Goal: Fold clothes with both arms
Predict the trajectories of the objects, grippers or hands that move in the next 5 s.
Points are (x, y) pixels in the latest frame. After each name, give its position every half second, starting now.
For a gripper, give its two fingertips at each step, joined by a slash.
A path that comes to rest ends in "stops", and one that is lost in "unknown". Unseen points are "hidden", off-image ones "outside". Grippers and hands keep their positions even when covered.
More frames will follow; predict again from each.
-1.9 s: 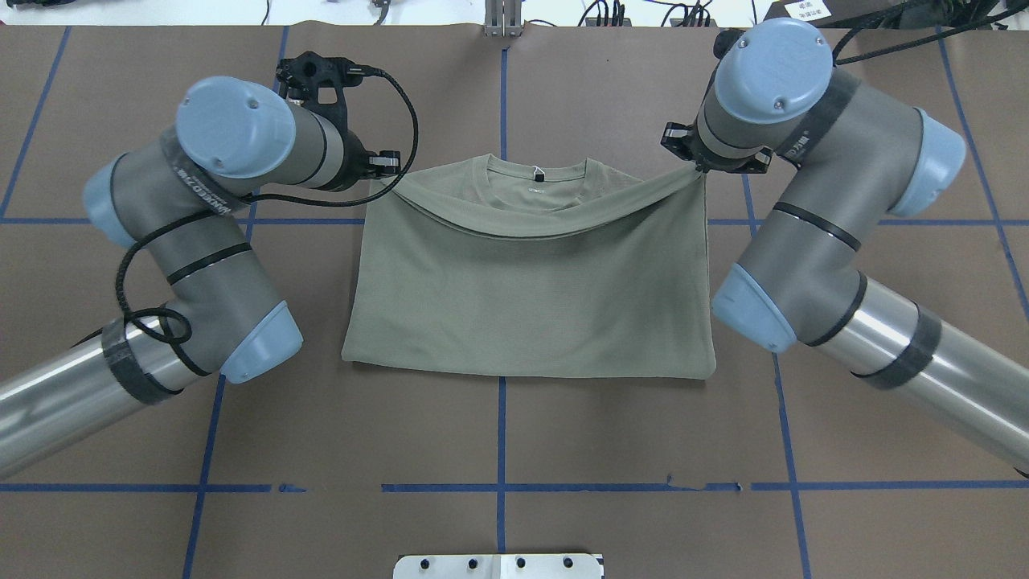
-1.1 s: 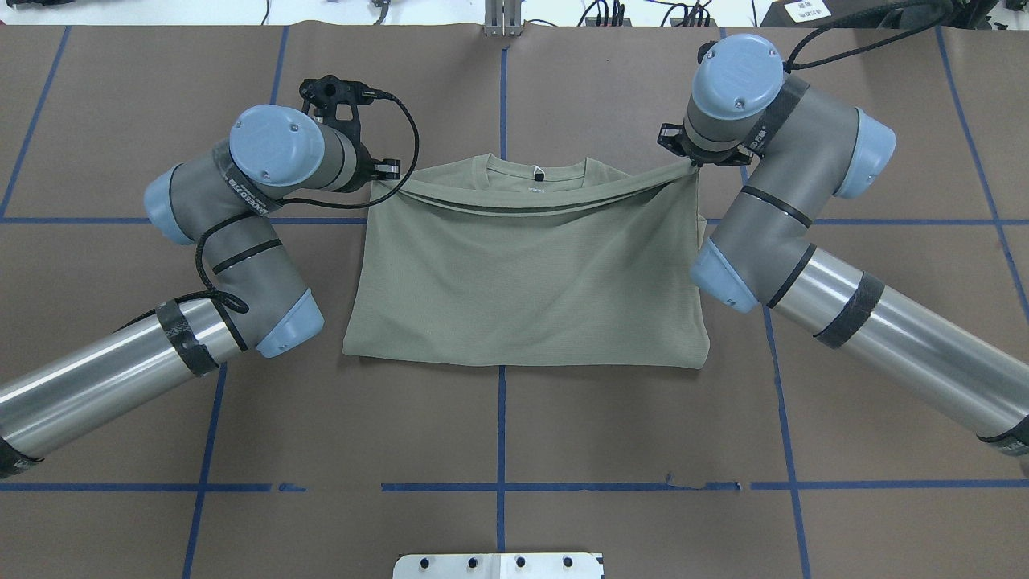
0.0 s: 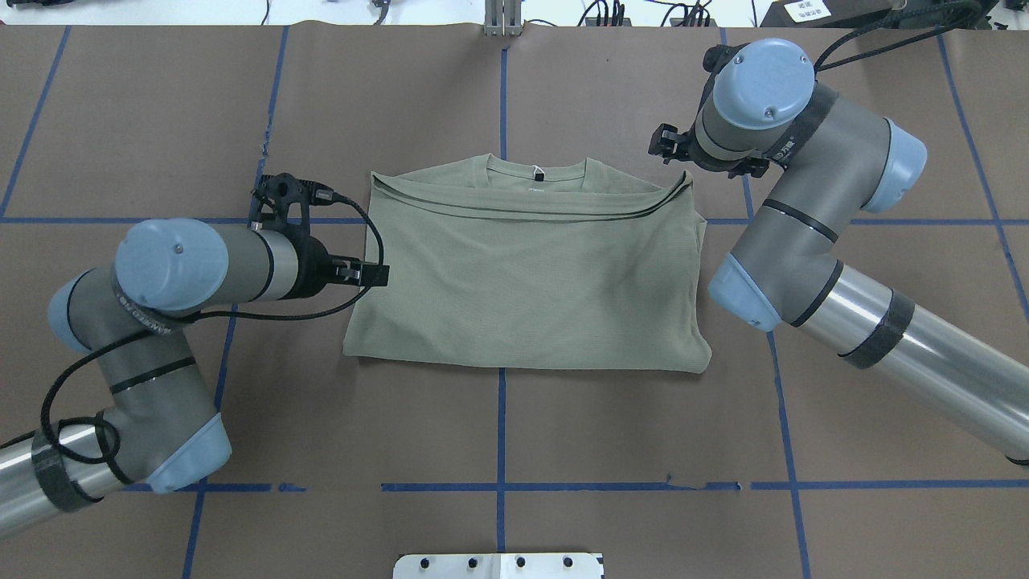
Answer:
olive green shirt: (529, 270) (529, 270) (529, 270) (523, 268) (479, 253) (437, 227) (419, 207) stops
robot's left gripper: (333, 263)/(385, 273) (335, 332)/(374, 334) (354, 347)/(371, 347) (359, 345)/(360, 345) (289, 256)/(291, 257) (279, 127)/(281, 128) (277, 78)/(283, 80) (265, 96)/(309, 111) (261, 104)/(311, 121) stops
robot's right gripper: (668, 158)/(727, 171) (666, 159)/(725, 171) (666, 158)/(725, 171) (665, 160)/(723, 173) (662, 163)/(721, 176) (653, 164)/(712, 177) (624, 172)/(682, 187) (549, 173)/(602, 194) (523, 196)/(558, 210) (524, 219)/(554, 230) (525, 226)/(548, 234)

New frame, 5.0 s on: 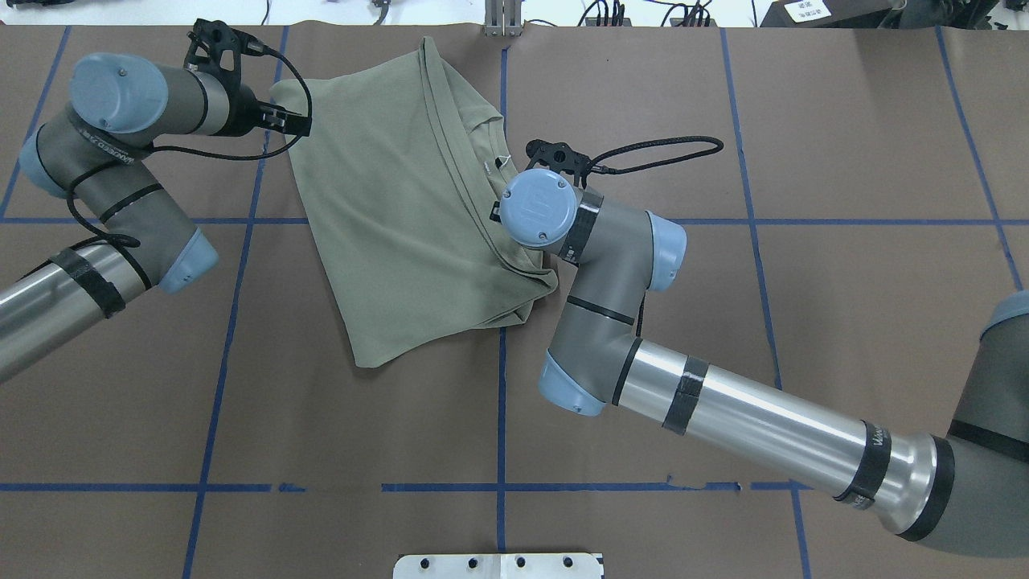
olive green shirt: (415, 203) (415, 203) (418, 207) (470, 265) (485, 278) stops
robot's right gripper: (525, 226)/(548, 234) (529, 228)/(530, 228) (538, 247)/(538, 247) (586, 335)/(586, 335) (596, 344)/(619, 348) (539, 347)/(601, 344) (524, 374)/(578, 361) (552, 388)/(593, 372) (559, 402)/(595, 387) (568, 408)/(595, 396) (585, 399)/(586, 398)

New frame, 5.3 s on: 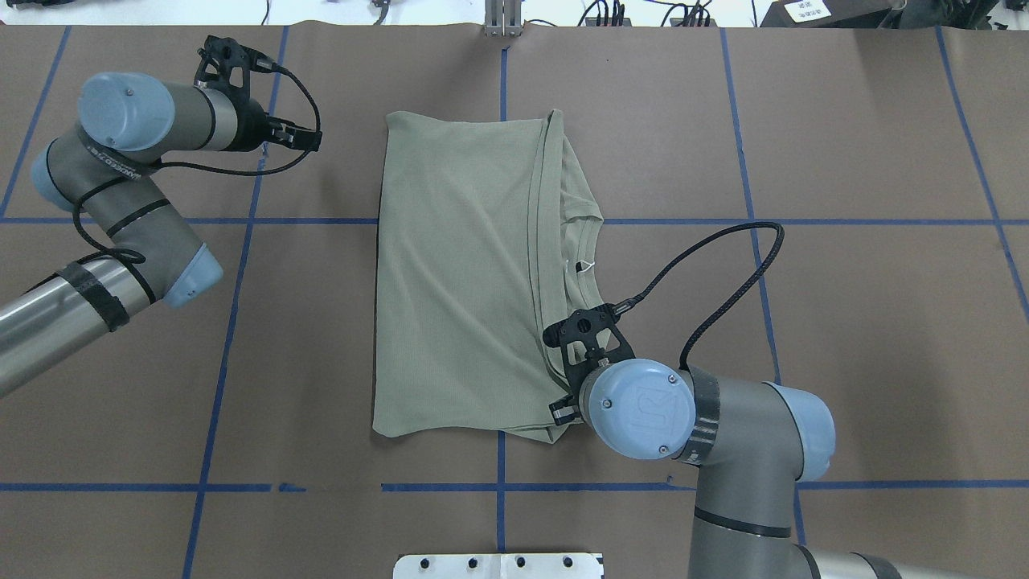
robot's left gripper: (271, 120)/(320, 138) (272, 126)/(320, 144) (272, 128)/(320, 146) (288, 136)/(336, 150) (309, 231)/(355, 239) (338, 374)/(384, 362) (385, 427)/(419, 409) (395, 430)/(429, 411) (386, 435)/(421, 418) (391, 436)/(422, 421) (403, 430)/(414, 425)
robot's right gripper: (591, 393)/(591, 393) (635, 404)/(635, 404) (639, 441)/(640, 441) (602, 429)/(644, 431) (614, 393)/(672, 403) (651, 359)/(701, 384) (654, 347)/(703, 374) stops

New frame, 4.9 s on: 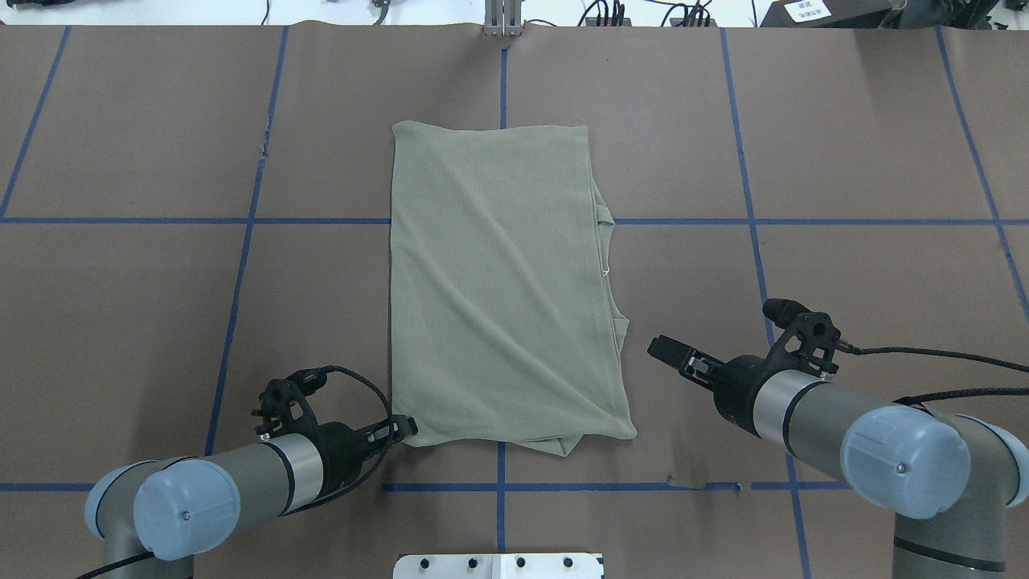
olive green shirt: (502, 288) (502, 288) (502, 288) (502, 288) (502, 288) (502, 288) (502, 288) (503, 294) (505, 343) (504, 356) (502, 341)
robot's left gripper: (399, 432)/(418, 423) (409, 427)/(411, 426) (413, 426)/(415, 426) (416, 426)/(418, 425) (416, 426)/(418, 425) (416, 426)/(418, 425) (416, 425)/(418, 424) (418, 422)/(420, 422) (404, 445)/(406, 444) (407, 438)/(410, 437) (413, 332)/(416, 331)
robot's right gripper: (652, 345)/(702, 373) (628, 341)/(675, 373) (573, 351)/(618, 387) (566, 388)/(611, 423) (567, 402)/(612, 435) (564, 402)/(606, 433) (562, 406)/(583, 423) (570, 405)/(574, 408) (599, 431)/(604, 435) (600, 415)/(605, 419) (579, 331)/(584, 334)

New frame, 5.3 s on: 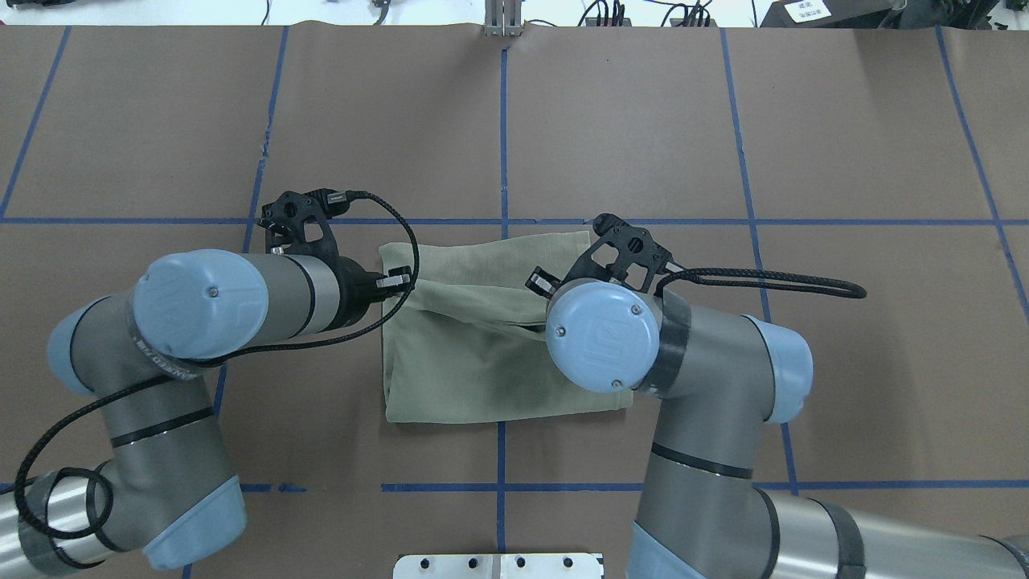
robot's left gripper: (398, 288)/(400, 288) (403, 262)/(405, 262) (400, 259)/(406, 258) (366, 240)/(411, 242) (353, 236)/(410, 240) (352, 237)/(410, 240) (351, 237)/(409, 240) (353, 242)/(410, 245) (381, 290)/(437, 299) (370, 281)/(426, 288) (341, 210)/(396, 213)
robot's right gripper: (570, 300)/(575, 303) (559, 268)/(563, 271) (551, 244)/(565, 252) (522, 236)/(579, 258) (498, 315)/(558, 327) (514, 303)/(572, 310) (559, 223)/(614, 229) (585, 165)/(641, 169) (563, 162)/(620, 168) stops

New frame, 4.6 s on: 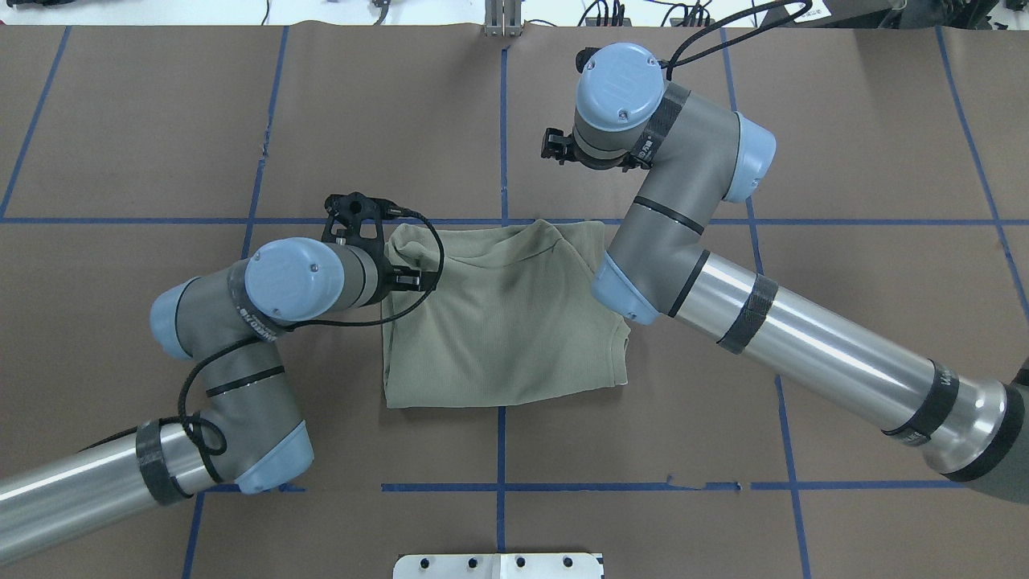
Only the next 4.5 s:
robot's left gripper: (369, 272)/(424, 279) (331, 197)/(386, 200) (317, 171)/(374, 178) (244, 156)/(306, 177) outside/(41, 148) outside outside outside outside outside
robot's right gripper: (564, 158)/(621, 165) (567, 159)/(624, 165) (581, 155)/(639, 160) (719, 134)/(779, 127) (972, 154)/outside outside outside outside stops

